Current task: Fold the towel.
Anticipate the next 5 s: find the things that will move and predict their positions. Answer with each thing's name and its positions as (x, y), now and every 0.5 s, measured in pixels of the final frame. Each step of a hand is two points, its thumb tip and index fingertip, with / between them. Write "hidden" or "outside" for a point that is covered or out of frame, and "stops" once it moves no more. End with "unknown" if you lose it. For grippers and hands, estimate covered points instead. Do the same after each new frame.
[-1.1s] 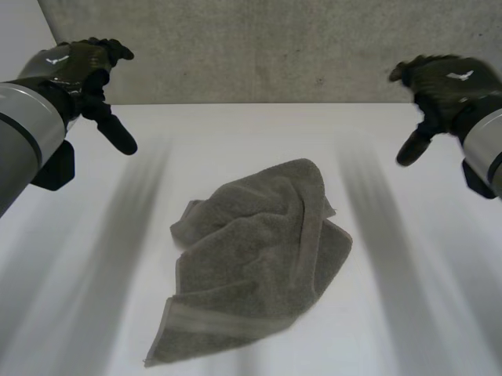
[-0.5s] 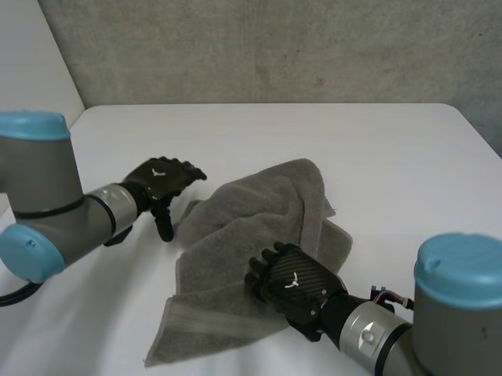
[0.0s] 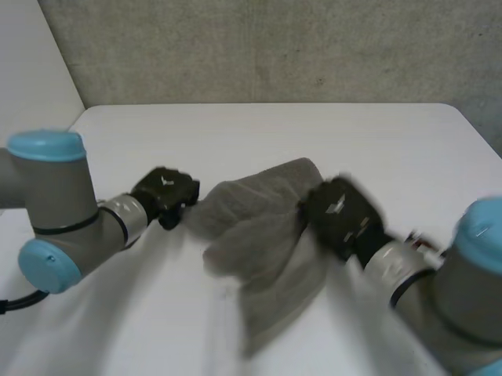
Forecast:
gray towel: (264, 241) (291, 218) (292, 226) (292, 226) (297, 223) (306, 219) (304, 214) (268, 179) (236, 116) (243, 191) (243, 191)
left robot hand: (182, 213)/(193, 202) (205, 196)/(214, 180) (211, 214)/(220, 197) (201, 218)/(209, 201) (202, 226)/(211, 199) (207, 231)/(218, 194) (206, 210)/(214, 190) (160, 145)/(165, 131) (111, 110)/(116, 97) (124, 226)/(129, 210) (124, 223)/(129, 206)
right robot hand: (317, 234)/(301, 216) (380, 160)/(368, 147) (381, 179)/(357, 146) (343, 228)/(321, 201) (365, 219)/(352, 203) (437, 168)/(425, 149) (452, 166)/(439, 151) (386, 137)/(374, 126) (353, 92)/(343, 77) (372, 235)/(357, 212) (355, 243)/(338, 224)

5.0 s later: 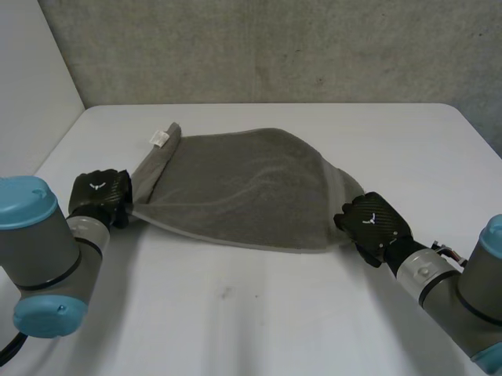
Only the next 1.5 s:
gray towel: (243, 191) (242, 184) (248, 184) (254, 184)
left robot hand: (124, 223)/(129, 206) (136, 226)/(141, 197) (97, 186)/(104, 162) (57, 147)/(67, 128)
right robot hand: (355, 243)/(338, 224) (382, 201)/(371, 186) (432, 154)/(420, 139) (481, 107)/(469, 92)

